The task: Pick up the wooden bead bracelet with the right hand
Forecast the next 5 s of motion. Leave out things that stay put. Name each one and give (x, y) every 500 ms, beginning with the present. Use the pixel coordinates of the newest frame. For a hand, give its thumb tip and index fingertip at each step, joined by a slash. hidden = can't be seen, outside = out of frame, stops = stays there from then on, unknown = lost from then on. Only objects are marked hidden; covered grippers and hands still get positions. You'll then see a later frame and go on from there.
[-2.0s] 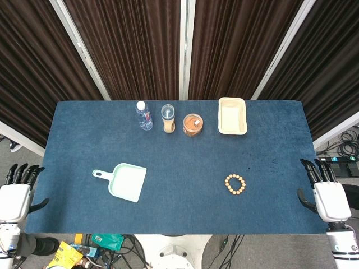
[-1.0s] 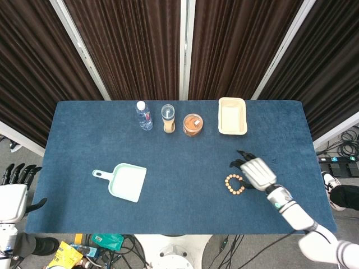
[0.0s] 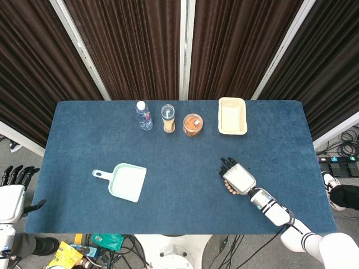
wooden bead bracelet: (234, 184) (235, 182) (227, 168) (230, 166) (229, 166) (226, 165) (221, 164) (214, 169) (220, 168) (220, 169) (223, 166)
left hand: (45, 200)/(40, 169) (44, 201)/(38, 169) (47, 198)/(42, 167) (49, 198)/(45, 166) (51, 198)/(47, 167) (52, 198)/(49, 167) (54, 199)/(50, 168) stops
right hand: (228, 182)/(219, 173) (229, 179)/(222, 170) (228, 167)/(227, 161) (231, 163)/(229, 157) (221, 173)/(221, 163) (217, 173)/(216, 164) (222, 168)/(216, 165) (225, 164)/(217, 163) (234, 157)/(221, 160) (235, 155)/(220, 163) (220, 176)/(214, 157)

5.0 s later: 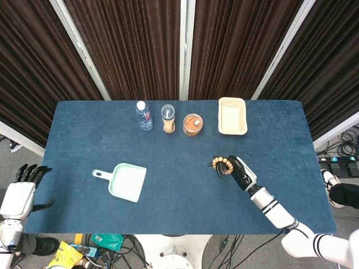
wooden bead bracelet: (223, 166) (223, 164) (223, 160) (224, 157) (222, 158) (220, 160) (219, 161) (224, 153) (224, 142) (226, 146) (229, 152)
right hand: (220, 177)/(214, 157) (221, 175)/(216, 155) (220, 170)/(216, 153) (219, 168)/(217, 151) (218, 169)/(217, 152) (217, 171)/(216, 154) (217, 172)/(216, 155) (224, 162)/(220, 148) (251, 145)/(224, 134) (252, 145)/(224, 140) (245, 145)/(226, 148)

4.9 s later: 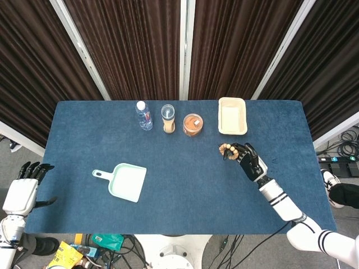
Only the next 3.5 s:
right hand: (247, 143)/(227, 148) (233, 155)/(225, 146) (225, 161)/(222, 145) (223, 161)/(221, 146) (222, 161)/(221, 147) (221, 161)/(220, 147) (219, 161)/(219, 147) (222, 168)/(221, 154)

